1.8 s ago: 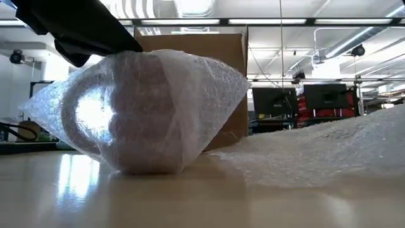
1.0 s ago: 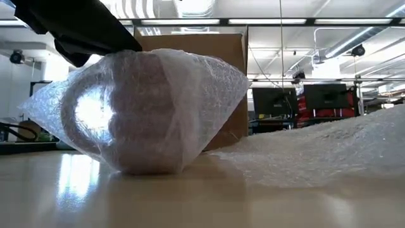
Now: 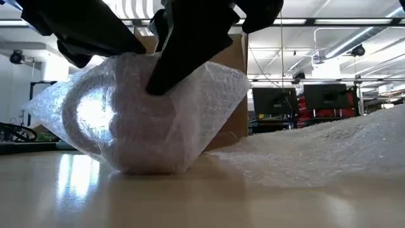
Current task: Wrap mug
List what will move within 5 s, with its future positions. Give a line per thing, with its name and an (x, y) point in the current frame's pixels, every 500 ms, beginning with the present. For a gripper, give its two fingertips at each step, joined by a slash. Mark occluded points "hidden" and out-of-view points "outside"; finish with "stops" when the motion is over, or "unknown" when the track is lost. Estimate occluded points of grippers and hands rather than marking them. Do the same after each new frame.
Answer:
bubble-wrapped pink mug: (140, 110) (169, 98) hidden hidden hidden hidden hidden hidden hidden hidden hidden
bubble wrap sheet: (326, 149) (326, 149) (326, 149) (326, 149) (327, 150) (333, 156) (334, 156) (336, 156) (337, 156) (337, 156) (332, 157)
left gripper: (145, 51)/(134, 56) outside outside (124, 22)/(119, 26) (122, 35)/(117, 39) (120, 44)/(115, 47) (120, 43)/(115, 47) (120, 43)/(116, 46) (121, 41)/(117, 44) (123, 36)/(119, 40) (124, 35)/(119, 39)
right gripper: (152, 92)/(159, 79) (181, 79)/(186, 70) outside outside (201, 57)/(206, 55) (199, 98)/(205, 95) (199, 82)/(208, 80) (199, 67)/(212, 64) (201, 17)/(228, 17) outside (292, 125)/(271, 124)

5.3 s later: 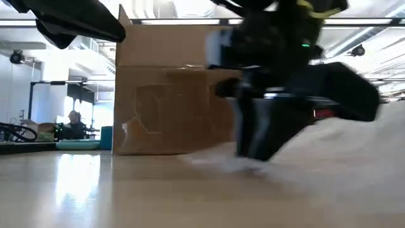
left gripper: (124, 35)/(119, 39) (123, 40)/(118, 43) (123, 44)/(118, 47) (122, 46)/(117, 49) (121, 46)/(116, 49) (120, 47)/(115, 50) (120, 47)/(116, 50) (122, 46)/(117, 50) (123, 45)/(119, 49) stops
right gripper: (259, 160)/(244, 157) (258, 161)/(247, 159) (257, 163)/(250, 160) (224, 159)/(220, 157) (144, 149)/(140, 146) (223, 116)/(219, 113) (231, 98)/(227, 96) (220, 85)/(216, 82) (230, 100)/(226, 97) (184, 151)/(179, 147) (168, 152)/(162, 148)

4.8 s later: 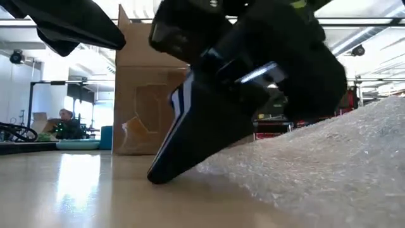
bubble wrap sheet: (325, 161) (325, 161) (294, 159) (255, 156) (237, 158) (237, 161) (218, 159) (193, 155) (193, 155) (177, 134) (161, 113)
left gripper: (124, 43)/(119, 47) (125, 44)/(119, 47) (125, 42)/(120, 46) (126, 40)/(121, 44) (156, 39)/(151, 43) (155, 104)/(150, 107) (85, 130)/(82, 129) (0, 142)/(0, 136) (28, 122)/(19, 117) (20, 128)/(14, 125) (13, 134)/(8, 133)
right gripper: (157, 181)/(151, 177) (184, 108)/(179, 104) (176, 124)/(169, 119) (158, 162)/(149, 156) (146, 163)/(139, 158) (213, 47)/(208, 44) (281, 68)/(272, 66) (345, 130)/(329, 130) (366, 135)/(342, 134) (349, 107)/(333, 107) (333, 79)/(323, 79)

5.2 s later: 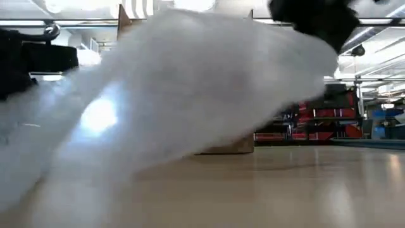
bubble wrap sheet: (155, 104) (151, 114) (153, 121) (160, 130) (165, 136) (165, 136) (159, 142) (147, 142) (122, 103) (112, 98) (128, 96)
left gripper: (9, 136)/(6, 136) (30, 157)/(25, 156) (39, 167)/(34, 166) (39, 168)/(34, 167) (39, 168)/(34, 167) (39, 168)/(34, 167) (41, 168)/(36, 167) (42, 167)/(37, 166) (45, 164)/(39, 163) (44, 164)/(37, 163) (47, 166)/(41, 164)
right gripper: (326, 68)/(320, 68) (301, 75)/(294, 74) (292, 78)/(280, 74) (317, 82)/(303, 86) (364, 58)/(338, 80) (377, 43)/(336, 80) (369, 133)/(325, 149) (275, 156)/(270, 154) (165, 79)/(173, 83) (132, 84)/(134, 91) (208, 71)/(202, 70)

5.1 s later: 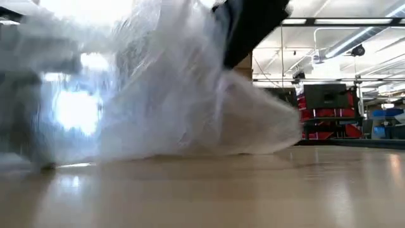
bubble wrap sheet: (133, 95) (158, 96) (183, 97) (204, 103) (207, 123) (179, 121) (174, 119) (149, 118) (137, 107) (130, 95) (123, 82)
left gripper: (48, 166)/(42, 165) (35, 149)/(29, 148) (23, 131)/(16, 132) (29, 105)/(23, 106) (87, 69)/(82, 72) (62, 141)/(56, 141) (61, 154)/(55, 154) (65, 154)/(58, 154) (66, 154)/(60, 154) stops
right gripper: (228, 67)/(220, 63) (266, 68)/(252, 63) (305, 70)/(284, 63) (330, 68)/(302, 65) (305, 57)/(269, 72) (295, 56)/(267, 71) (362, 75)/(317, 93) (280, 135)/(265, 136) (248, 114)/(242, 111) (238, 70)/(233, 68) (229, 27)/(224, 24)

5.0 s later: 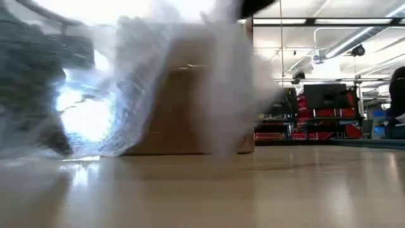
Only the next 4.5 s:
bubble wrap sheet: (123, 82) (203, 122) (225, 137) (225, 140) (222, 145) (210, 162) (206, 169) stops
grey and white patterned mug: hidden hidden hidden hidden hidden (181, 23) (162, 70) (143, 105) (132, 110) (132, 110)
left gripper: (70, 153)/(63, 154) (67, 151)/(61, 151) (70, 150)/(62, 151) (73, 151)/(67, 152) (78, 144)/(72, 145) (78, 116)/(73, 116) (76, 56)/(70, 56) (69, 28)/(63, 30) (61, 36)/(54, 38) (14, 65)/(6, 67)
right gripper: (229, 27)/(224, 24) (312, 97)/(296, 91) (369, 59)/(346, 69) (404, 34)/(397, 41) (381, 72)/(380, 78) (260, 21)/(255, 22) (191, 51)/(186, 47) (189, 72)/(184, 55) (209, 51)/(204, 14) (365, 106)/(339, 106)

